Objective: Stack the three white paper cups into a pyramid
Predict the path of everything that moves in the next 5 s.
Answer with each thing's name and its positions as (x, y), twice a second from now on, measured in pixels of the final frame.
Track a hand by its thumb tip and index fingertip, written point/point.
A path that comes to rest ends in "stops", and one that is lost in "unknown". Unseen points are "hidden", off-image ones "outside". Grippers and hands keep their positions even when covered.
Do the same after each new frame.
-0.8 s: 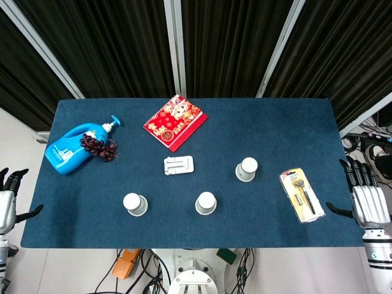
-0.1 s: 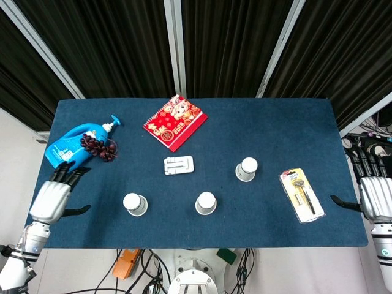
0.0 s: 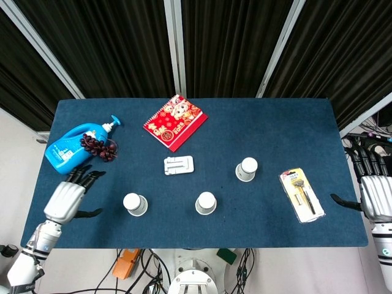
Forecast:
white paper cup: (135, 204) (135, 204) (135, 204) (146, 202) (170, 201) (183, 203) stops
white paper cup: (246, 170) (246, 170) (246, 170) (246, 170) (246, 170) (246, 170) (246, 170) (246, 170) (245, 169) (233, 171) (211, 186)
left robot hand: (102, 209)/(105, 172) (127, 212)/(130, 181) (135, 212)/(137, 187) (145, 210)/(145, 187) (170, 210)/(171, 186) (179, 212)/(184, 184) (154, 203)/(157, 170) (110, 192)/(104, 157) (95, 192)/(85, 159) (87, 193)/(75, 160) (82, 195)/(69, 162)
right robot hand: (331, 195)/(345, 148) (329, 195)/(344, 148) (328, 195)/(342, 149) (326, 196)/(340, 150) (324, 196)/(338, 150) (315, 196)/(324, 150) (285, 190)/(284, 149) (257, 177)/(248, 150) (250, 174)/(243, 154) (239, 177)/(231, 156) (218, 191)/(205, 172)

